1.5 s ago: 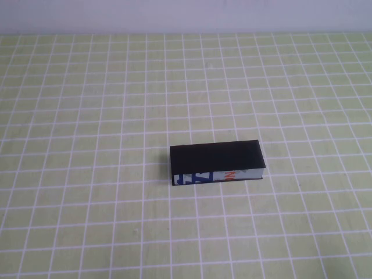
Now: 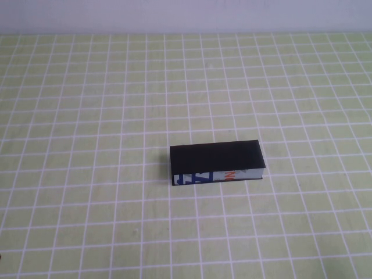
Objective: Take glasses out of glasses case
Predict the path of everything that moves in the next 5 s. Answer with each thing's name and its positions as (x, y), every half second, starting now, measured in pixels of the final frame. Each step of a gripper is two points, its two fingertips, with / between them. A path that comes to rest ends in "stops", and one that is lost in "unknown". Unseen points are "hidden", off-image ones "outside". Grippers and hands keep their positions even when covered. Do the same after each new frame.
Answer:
robot's left gripper: outside outside (65, 188)/(66, 188) (150, 137)/(150, 137) (178, 135)/(178, 135) (178, 141)/(178, 141) stops
robot's right gripper: outside outside outside outside outside outside outside (358, 198)/(358, 198) (246, 168)/(246, 168) (218, 181)/(223, 163) (214, 175)/(217, 158)

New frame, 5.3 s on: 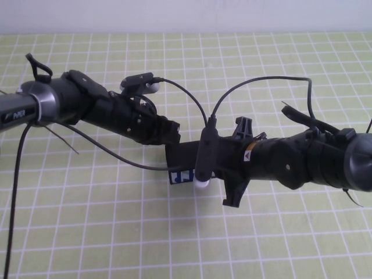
robot's left gripper: (178, 141)/(178, 141) (179, 142)/(179, 142) (162, 113)/(162, 113) (186, 178)/(186, 178) (186, 176)/(186, 176) (188, 168)/(188, 169) (187, 164)/(187, 164) (183, 163)/(183, 163) (184, 154)/(184, 154) stops
robot's right gripper: (214, 167)/(215, 160) (213, 154)/(213, 152) (213, 153)/(213, 152) (213, 153)/(213, 152) (213, 153)/(213, 152) (212, 153)/(213, 152) (213, 154)/(213, 153) (213, 154)/(213, 153) (213, 152)/(213, 151) (210, 144)/(212, 138) (205, 187)/(206, 187)

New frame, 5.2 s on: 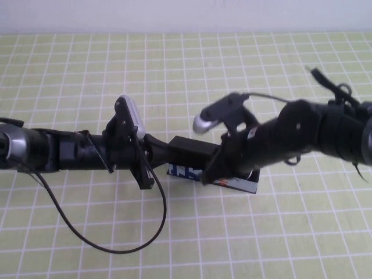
black glasses case with printed side: (215, 163) (219, 149) (218, 160) (220, 153) (220, 153) (220, 152) stops
black-framed glasses: (217, 166) (217, 163) (217, 169) (217, 169) (217, 168) (218, 167) (220, 160) (243, 135) (309, 134) (306, 170) (300, 181)
robot's left gripper: (180, 153)/(180, 154) (179, 153)/(179, 153) (181, 153)/(181, 153) (175, 142)/(175, 142) (170, 140)/(170, 140) (170, 140)/(170, 140) (170, 140)/(170, 140) (169, 133)/(169, 133) (166, 121)/(166, 122) stops
robot's right gripper: (210, 167)/(210, 167) (213, 125)/(213, 125) (218, 133)/(218, 133) (212, 150)/(213, 149) (213, 165)/(218, 151) (213, 169)/(218, 156) (215, 164)/(216, 161) (227, 125)/(228, 123) (309, 134)/(311, 133) (299, 166)/(301, 166) (290, 179)/(300, 178)

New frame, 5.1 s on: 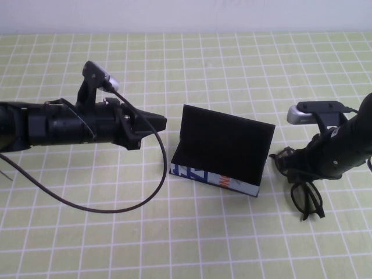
robot's left gripper: (165, 123)/(165, 123) (159, 112)/(159, 112) (85, 114)/(85, 114) (11, 198)/(11, 198) (17, 231)/(17, 232) (17, 231)/(17, 231) (17, 231)/(17, 231) (17, 231)/(17, 232) (17, 231)/(17, 232) (17, 231)/(17, 232) (0, 230)/(0, 230)
robot's right gripper: (289, 178)/(301, 178) (333, 156)/(350, 155) outside outside outside outside outside outside outside outside outside

